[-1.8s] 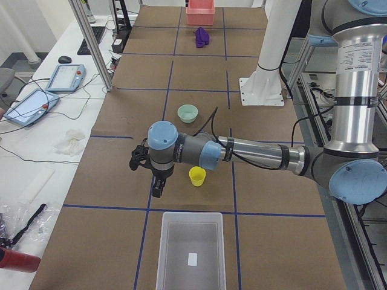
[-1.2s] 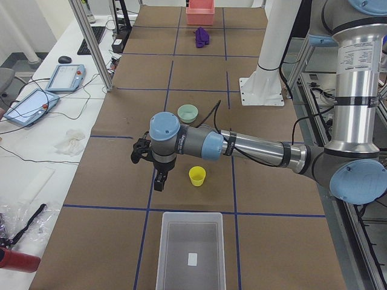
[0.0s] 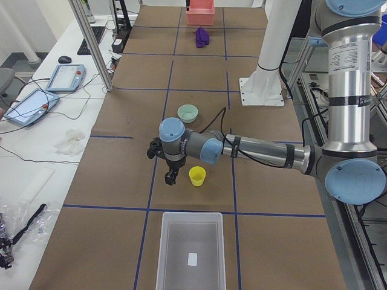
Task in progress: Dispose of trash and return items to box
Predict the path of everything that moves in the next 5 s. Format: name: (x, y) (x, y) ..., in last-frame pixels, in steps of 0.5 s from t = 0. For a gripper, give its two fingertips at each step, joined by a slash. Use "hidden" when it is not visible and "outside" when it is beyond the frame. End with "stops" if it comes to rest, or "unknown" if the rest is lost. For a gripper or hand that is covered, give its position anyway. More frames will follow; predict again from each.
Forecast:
yellow cup: (197, 176) (197, 176) (197, 176) (197, 176) (187, 186) (178, 197) (172, 208) (179, 223) (184, 233) hidden hidden
robot's left gripper: (174, 183)/(183, 166) (182, 189)/(191, 173) (187, 189)/(196, 174) (191, 187)/(198, 176) (186, 179)/(187, 178) (168, 184)/(168, 183) (166, 220)/(166, 220) (177, 245)/(177, 244) (181, 238)/(181, 237) (181, 236)/(181, 235) (181, 239)/(182, 235)

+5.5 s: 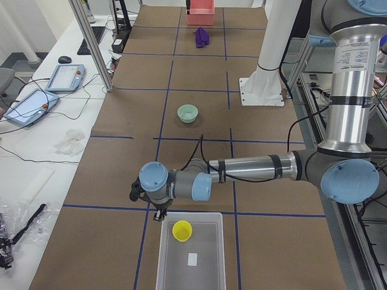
pale green bowl: (187, 113) (187, 113) (187, 113) (187, 113) (187, 113) (187, 113) (187, 113) (175, 111) (162, 108) (153, 118) (154, 163)
purple cloth: (202, 37) (202, 37) (201, 36) (199, 35) (196, 31) (192, 18) (187, 4) (193, 4) (199, 4) (203, 5) (202, 8)
robot's left gripper: (165, 215)/(169, 204) (153, 169)/(157, 157) (158, 142)/(161, 131) (171, 126)/(172, 116) (184, 122)/(185, 113) (187, 124)/(188, 116) (189, 125)/(189, 120) (185, 118)/(185, 118) (165, 111)/(165, 111) (146, 119)/(146, 119) (140, 166)/(141, 165)
robot's right gripper: (188, 16)/(188, 12) (194, 25)/(194, 21) (198, 33)/(197, 28) (199, 33)/(198, 32) (195, 23)/(195, 23) (190, 9)/(190, 9) outside outside outside outside outside

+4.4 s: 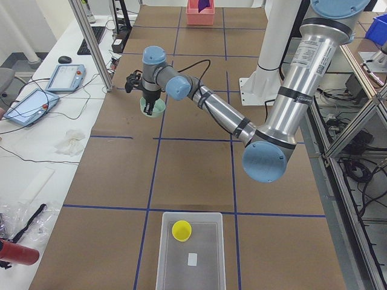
pale green bowl: (152, 106) (154, 151) (157, 195) (175, 227) (190, 255) (192, 265) (195, 274) stops
robot's left gripper: (150, 115)/(150, 115) (139, 150)/(140, 150) (149, 212)/(149, 212) (175, 249)/(176, 249) (185, 271)/(185, 271) (193, 287)/(194, 285) (187, 289)/(190, 278) (159, 241)/(164, 228) (153, 183)/(158, 170) (162, 169)/(167, 156) (169, 174)/(174, 155)
robot's right gripper: outside outside (199, 1)/outside (191, 1)/outside (189, 1)/outside (188, 1)/outside (188, 0)/outside (187, 2)/outside (187, 5)/(186, 1) stops

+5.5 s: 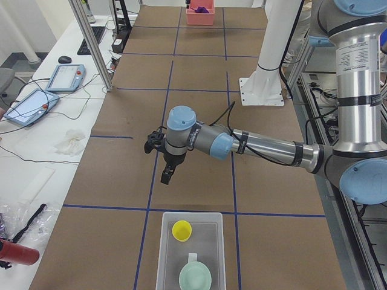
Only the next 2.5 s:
robot's left gripper: (166, 184)/(175, 166) (177, 200)/(186, 182) (180, 196)/(186, 176) (176, 197)/(183, 177) stops

